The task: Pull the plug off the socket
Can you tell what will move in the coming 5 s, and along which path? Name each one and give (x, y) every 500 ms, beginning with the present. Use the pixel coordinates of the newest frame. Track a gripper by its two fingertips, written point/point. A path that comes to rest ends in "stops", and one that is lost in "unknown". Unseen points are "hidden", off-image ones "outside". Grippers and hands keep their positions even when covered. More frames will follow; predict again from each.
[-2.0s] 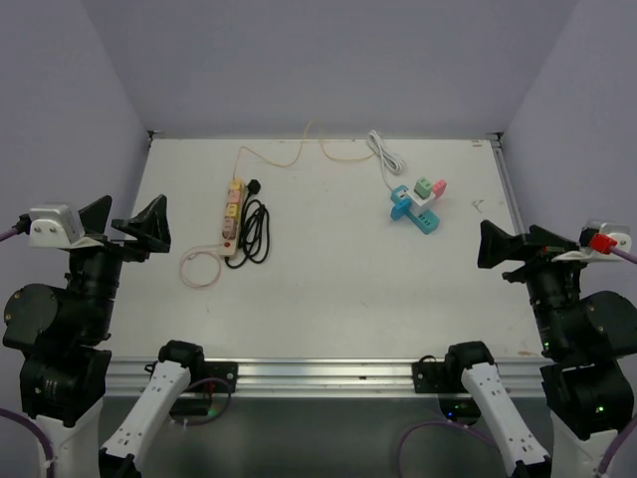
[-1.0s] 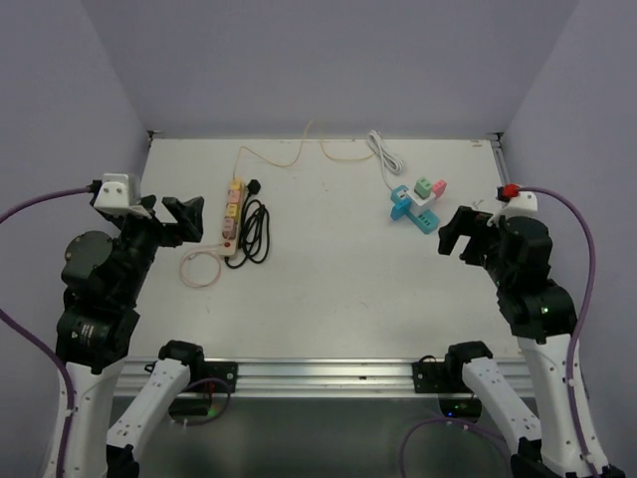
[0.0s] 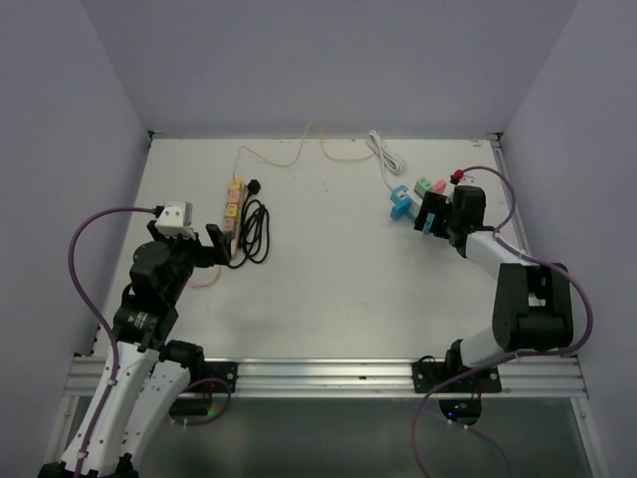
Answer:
teal power strip: (415, 210) (413, 210) (408, 210) (384, 211) (385, 212) (380, 210) (378, 210) (371, 227) (359, 256) (357, 266) (359, 266)
blue plug: (401, 208) (399, 208) (394, 208) (367, 203) (367, 203) (362, 201) (360, 200) (353, 220) (342, 251) (341, 260) (343, 259)
pink plug: (438, 189) (436, 189) (433, 189) hidden hidden hidden (405, 197) (397, 212) (384, 236) (383, 243) (385, 244)
green plug: (423, 187) (421, 187) (416, 187) (390, 189) (391, 187) (386, 187) (384, 189) hidden (368, 232) (367, 238) (369, 239)
white cube adapter: (420, 200) (418, 200) (413, 200) (387, 200) (388, 200) (384, 198) (382, 198) (375, 216) (364, 244) (364, 252) (366, 252)
bundled white cord: (385, 154) (385, 154) (385, 154) (386, 152) (386, 152) (386, 152) (385, 152) (376, 166) (356, 192) (348, 200) (348, 201)
thin yellow cable: (304, 149) (304, 149) (304, 149) (304, 149) (304, 149) (304, 149) (304, 149) (303, 154) (301, 163) stops
robot's left gripper: (194, 229)/(231, 231) (192, 228)/(229, 230) (192, 228)/(229, 230) (192, 228)/(229, 230) (192, 228)/(229, 230) (191, 228)/(229, 230) (192, 229)/(229, 230) (198, 228)/(234, 231) (234, 235)/(264, 244) (297, 258)/(323, 274) (327, 248)/(346, 263)
robot's right gripper: (417, 221)/(447, 227) (412, 218)/(441, 221) (403, 223)/(431, 223) (375, 228)/(403, 221) (375, 225)/(402, 225) (374, 227)/(392, 227) (372, 226)/(389, 225) (369, 243)/(385, 240) (358, 277)/(372, 270) (360, 283)/(374, 276) (361, 284)/(374, 278)

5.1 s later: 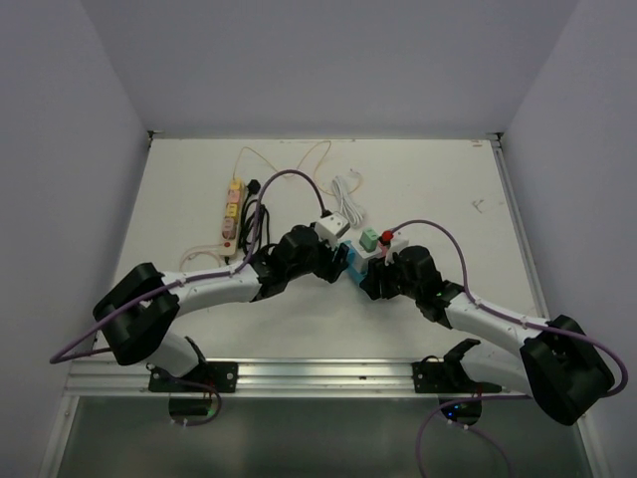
teal power strip: (359, 266) (360, 266) (357, 267) (375, 256) (375, 256) (374, 256) (366, 261) (351, 267) (347, 267) stops
blue plug: (343, 259) (343, 259) (336, 261) (319, 252) (311, 242) (322, 231) stops
pink plug: (385, 244) (385, 245) (378, 246) hidden hidden hidden hidden hidden hidden (371, 262) (370, 262)
green plug: (369, 239) (368, 240) (366, 240) (387, 236) (387, 236) (386, 236) (379, 241) (359, 249) (351, 249) stops
white cube adapter: (366, 252) (365, 253) (362, 254) (380, 246) (380, 246) (379, 247) (372, 251) (354, 257) (349, 258) stops
bundled white cord: (348, 201) (348, 202) (349, 202) (365, 191) stops
robot's left gripper: (332, 251)/(348, 264) (341, 263)/(345, 267) (331, 263)/(335, 267) (310, 257)/(314, 260) (308, 241)/(312, 242) (305, 231)/(326, 230) (291, 252)/(313, 246) (278, 266)/(302, 263) (292, 283)/(320, 284) (325, 285)/(357, 290) (332, 281)/(358, 284)
robot's right gripper: (361, 284)/(374, 278) (361, 284)/(375, 278) (356, 282)/(370, 277) (373, 275)/(389, 273) (372, 276)/(388, 273) (371, 276)/(387, 274) (366, 279)/(381, 277) (333, 296)/(359, 289) (342, 280)/(373, 276) (385, 272)/(416, 278) (384, 276)/(416, 281)

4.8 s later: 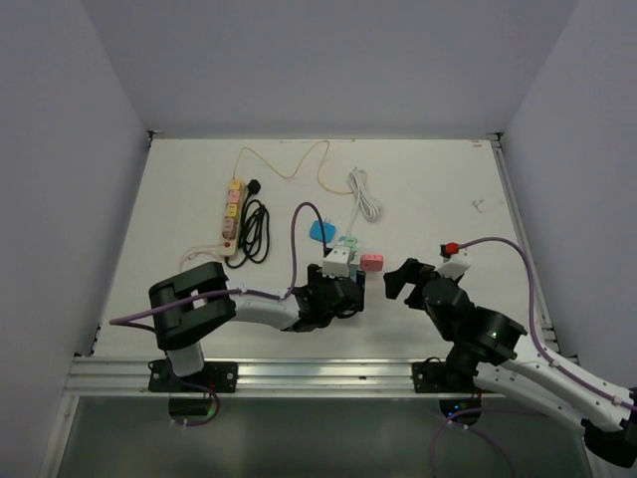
teal power strip: (345, 267) (342, 268) (330, 271) (322, 274) (322, 274) (325, 274) (315, 266) (312, 265) (316, 269) stops
blue plug: (321, 231) (321, 231) (321, 231) (321, 231) (321, 231) (321, 231) (314, 223) stops
pink plug: (371, 262) (366, 265) (352, 273) (342, 279) (341, 277) (349, 280) (365, 277) (381, 264) (385, 255) stops
green plug: (348, 248) (347, 248) hidden (327, 259) (323, 255) (322, 252) hidden hidden (320, 251) stops
white cube adapter: (346, 258) (343, 259) (332, 264) (324, 267) (324, 265) (326, 264) (315, 257) (312, 255) (317, 260) stops
bundled white cord: (363, 195) (363, 196) (362, 202) (362, 209) stops
robot's left gripper: (329, 284)/(360, 289) (332, 281)/(350, 283) (315, 285)/(332, 292) (311, 291)/(326, 299) (306, 289)/(321, 296) (313, 287)/(327, 293) (296, 278)/(312, 282) (297, 280)/(312, 286) (302, 283)/(317, 290) (298, 280)/(326, 293) (282, 285)/(310, 297)
robot's right gripper: (385, 275)/(416, 281) (379, 278)/(411, 280) (357, 289)/(382, 278) (338, 287)/(358, 272) (340, 285)/(343, 282) (348, 285)/(351, 282) (359, 289)/(363, 286) (388, 261)/(392, 262) (379, 247)/(392, 253) (384, 245)/(410, 249) (336, 253)/(362, 235)

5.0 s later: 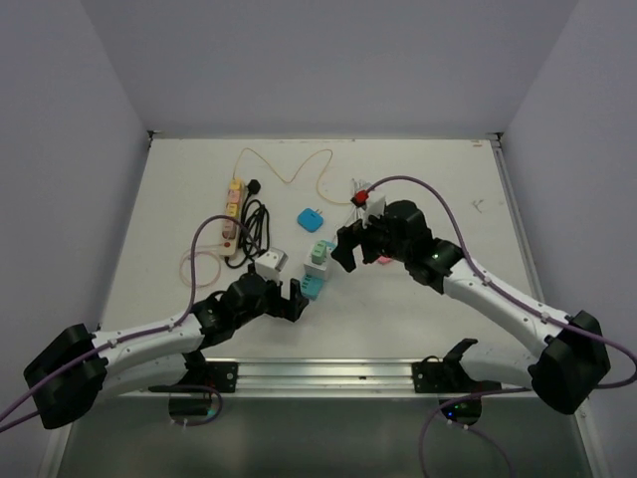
teal power strip: (317, 271) (317, 271) (317, 271) (317, 271) (318, 271) (323, 269) (337, 267) (342, 265) (348, 264) (337, 272) (336, 273)
green plug: (318, 252) hidden hidden hidden hidden hidden hidden hidden hidden hidden (412, 242)
white cube adapter: (317, 263) (317, 263) (317, 263) (317, 263) (318, 262) (324, 260) (337, 257) (342, 255) (348, 253) (338, 262) (337, 263)
bundled white cord: (360, 207) (360, 207) (360, 207) (360, 207) (360, 207) (362, 207) (368, 205) (369, 204) hidden hidden (375, 209)
robot's left gripper: (280, 287)/(308, 299) (280, 283)/(307, 293) (291, 288)/(317, 301) (301, 280)/(324, 289) (307, 280)/(322, 285) (313, 281)/(328, 286) (326, 276)/(340, 282) (331, 275)/(346, 280) (339, 271)/(353, 277) (323, 284)/(338, 291) (322, 285)/(336, 292)
robot's right gripper: (332, 254)/(358, 235) (310, 262)/(329, 237) (313, 260)/(325, 243) (314, 258)/(323, 246) (314, 257)/(323, 245) (318, 254)/(328, 242) (329, 247)/(339, 236) (334, 246)/(344, 235) (340, 241)/(351, 230) (333, 223)/(346, 214) (402, 231)/(416, 234)

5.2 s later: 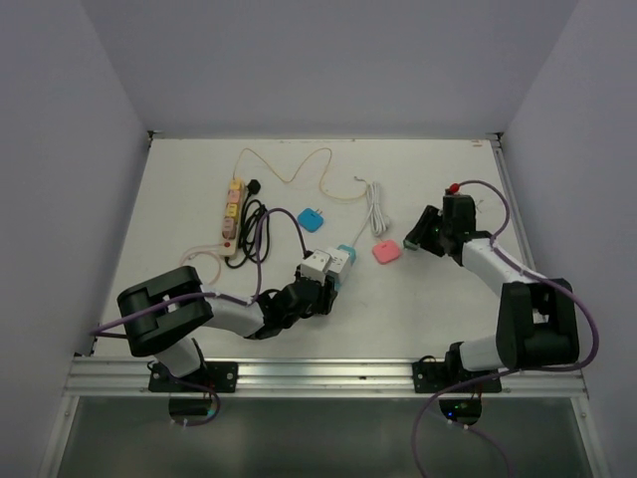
robot's left gripper: (322, 285)/(336, 292) (322, 285)/(336, 291) (322, 285)/(336, 292) (320, 288)/(334, 295) (315, 289)/(330, 296) (310, 288)/(326, 296) (299, 287)/(324, 299) (284, 277)/(308, 275) (291, 288)/(311, 276) (298, 280)/(309, 272) (300, 278)/(307, 272)
robot's right gripper: (408, 237)/(420, 243) (406, 233)/(432, 247) (354, 243)/(381, 233) (331, 273)/(354, 253) (323, 278)/(340, 260) (323, 275)/(337, 261) (324, 266)/(341, 257) (327, 259)/(345, 254) (327, 262)/(345, 259) stops

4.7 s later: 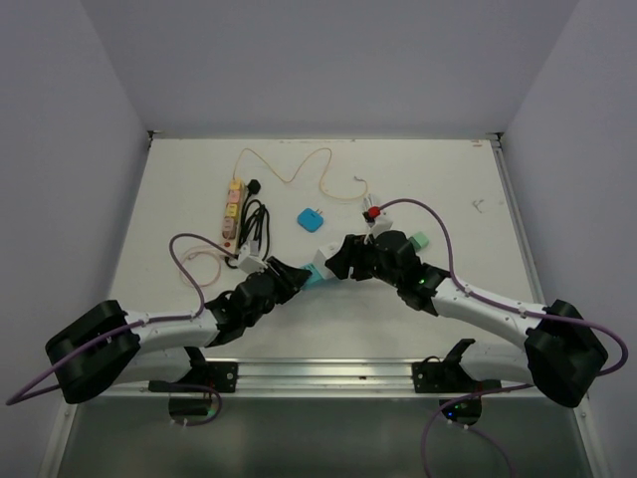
teal power strip: (327, 270) (324, 270) (324, 268) (324, 266) (329, 265) (337, 265) (347, 265) (344, 263) (340, 260) stops
pink plug: hidden hidden hidden hidden (391, 260) (395, 262) (400, 266) stops
white cube adapter: (328, 259) (325, 260) (327, 260) (330, 261) (335, 260) (344, 259) (354, 260) (350, 257) stops
bundled white cord: (375, 221) (375, 221) (377, 221) (378, 221) (381, 222) (388, 223) (396, 225) hidden hidden (395, 222) (395, 222)
robot's left gripper: (302, 277)/(309, 271) (297, 277)/(305, 272) (295, 277)/(303, 274) (293, 275)/(301, 272) (300, 270)/(311, 266) (308, 269)/(319, 266) (316, 267)/(327, 263) (314, 268)/(324, 264) (310, 262)/(321, 258) stops
robot's right gripper: (327, 263)/(344, 260) (320, 265)/(341, 260) (313, 270)/(337, 261) (318, 270)/(335, 263) (327, 265)/(347, 260) (337, 263)/(358, 259) (348, 261)/(368, 258) (346, 261)/(365, 258) (339, 254)/(359, 250) stops

